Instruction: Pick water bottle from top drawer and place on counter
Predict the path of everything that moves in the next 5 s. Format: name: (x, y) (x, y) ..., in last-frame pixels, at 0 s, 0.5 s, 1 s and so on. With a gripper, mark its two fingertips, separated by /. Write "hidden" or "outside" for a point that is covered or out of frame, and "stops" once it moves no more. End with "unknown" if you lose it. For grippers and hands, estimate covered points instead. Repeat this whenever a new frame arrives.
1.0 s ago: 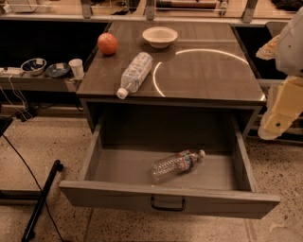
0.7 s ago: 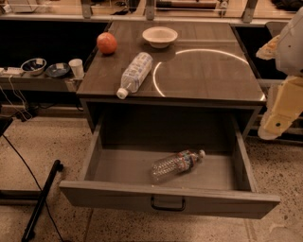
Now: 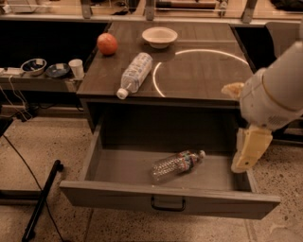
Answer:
clear plastic water bottle: (177, 165) (177, 165) (177, 165) (177, 165) (177, 165) (179, 162) (182, 159) (187, 151) (199, 133) (211, 100) (211, 82)
robot gripper with yellow fingers: (222, 90)/(237, 170) (202, 101)/(223, 170) (182, 111)/(210, 170) (168, 127)/(198, 178) (162, 137)/(191, 181) (166, 142)/(188, 177) (170, 146)/(185, 172) (177, 143)/(186, 163) (187, 125)/(197, 146) (198, 91)/(207, 114) (200, 73)/(207, 95)

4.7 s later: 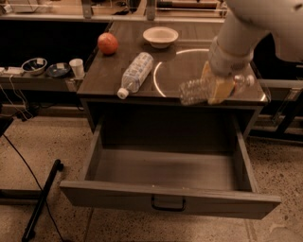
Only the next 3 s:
clear plastic water bottle: (215, 88) (210, 79) (203, 64) (197, 54) (192, 60) (186, 67) (185, 67)
robot gripper with yellow fingers: (202, 80)/(211, 103) (199, 69)/(205, 91) (196, 54)/(198, 76) (191, 46)/(192, 67) (186, 53)/(187, 72) (183, 48)/(189, 89) (182, 48)/(189, 88)

